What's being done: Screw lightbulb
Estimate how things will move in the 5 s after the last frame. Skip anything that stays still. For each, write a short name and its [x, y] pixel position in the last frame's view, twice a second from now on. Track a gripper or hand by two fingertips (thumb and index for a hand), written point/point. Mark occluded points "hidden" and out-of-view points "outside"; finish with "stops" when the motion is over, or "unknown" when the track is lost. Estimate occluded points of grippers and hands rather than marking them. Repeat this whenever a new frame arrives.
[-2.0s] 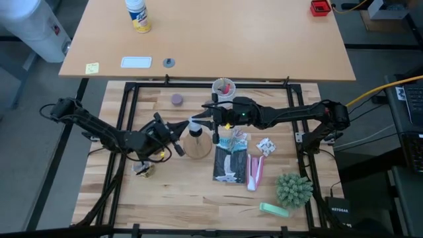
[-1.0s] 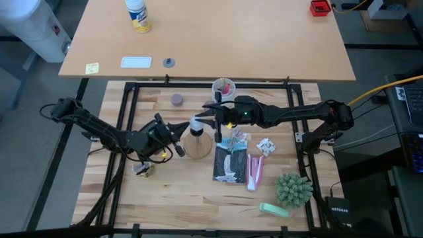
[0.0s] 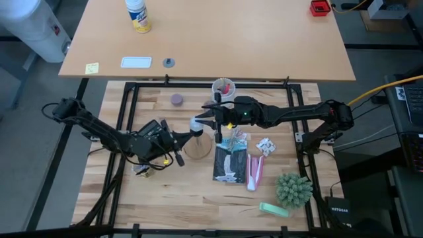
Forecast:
robot's left gripper: [194, 133]/[194, 133] [189, 126]/[189, 126] [186, 119]/[187, 119] [185, 116]/[185, 116] [185, 117]/[185, 117] [185, 125]/[185, 125] [191, 133]/[191, 133] [188, 127]/[188, 127] [187, 119]/[187, 119] [184, 116]/[184, 116] [186, 128]/[186, 128]

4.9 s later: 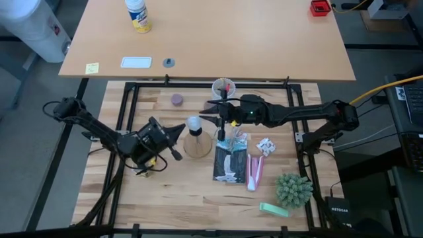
robot's right gripper: [199, 116]/[199, 113] [198, 123]/[198, 120] [197, 126]/[197, 123] [198, 133]/[198, 130] [201, 127]/[200, 124] [201, 114]/[201, 113] [198, 115]/[198, 114] [198, 116]/[198, 116] [198, 123]/[198, 123] [199, 112]/[199, 111] [198, 110]/[198, 110]

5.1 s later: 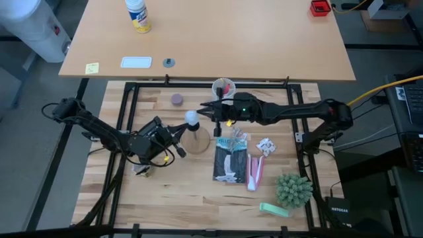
robot's right gripper: [197, 112]/[197, 111] [196, 116]/[196, 115] [196, 121]/[196, 120] [196, 130]/[196, 130] [200, 113]/[200, 112] [200, 102]/[200, 102] [196, 109]/[196, 108] [197, 113]/[197, 112] [197, 117]/[197, 116] [197, 117]/[197, 117] [197, 110]/[197, 110]

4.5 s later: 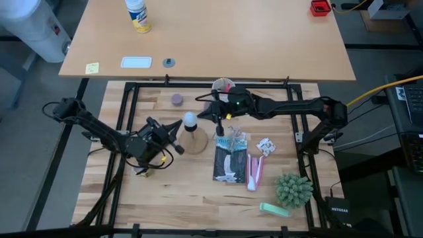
human hand: outside outside [166, 2]/[166, 7] outside outside outside outside [368, 17]/[366, 23] [383, 53]/[386, 61] outside outside
robot's left gripper: [182, 120]/[182, 120] [184, 126]/[184, 126] [185, 124]/[185, 124] [180, 120]/[180, 120] [185, 128]/[185, 128] [185, 124]/[186, 124] [182, 121]/[182, 121] [181, 120]/[181, 120] [176, 120]/[176, 120] [185, 129]/[185, 130] [183, 126]/[183, 126]

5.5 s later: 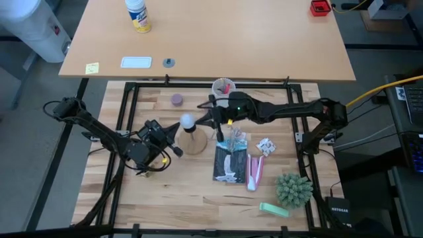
robot's right gripper: [195, 125]/[195, 124] [195, 132]/[195, 132] [197, 106]/[197, 106] [194, 112]/[194, 111] [193, 118]/[193, 118] [193, 128]/[193, 128] [194, 120]/[194, 119] [194, 107]/[194, 106] [193, 115]/[193, 114] [192, 130]/[192, 129] [192, 129]/[192, 129]

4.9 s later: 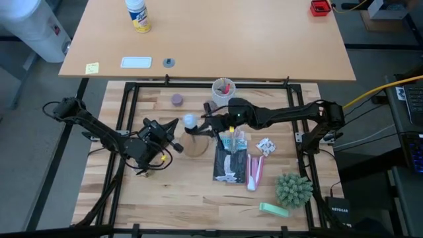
bundled clear power cord: [233, 139] [233, 139] [233, 139] [233, 139] [233, 139] [233, 139] [233, 139] [233, 139] [231, 141] [230, 145] [230, 150]
robot's left gripper: [178, 119]/[178, 119] [184, 129]/[184, 129] [185, 126]/[185, 126] [183, 123]/[183, 123] [180, 120]/[180, 120] [179, 120]/[179, 120] [187, 130]/[187, 130] [184, 124]/[184, 124] [179, 120]/[179, 120] [180, 120]/[180, 120] [178, 124]/[178, 124]
robot's right gripper: [192, 135]/[192, 134] [195, 108]/[195, 107] [193, 112]/[193, 111] [192, 121]/[192, 121] [193, 130]/[193, 129] [193, 126]/[193, 126] [194, 108]/[194, 107] [193, 116]/[193, 115] [192, 126]/[192, 126] [192, 133]/[192, 132] [195, 119]/[195, 119]

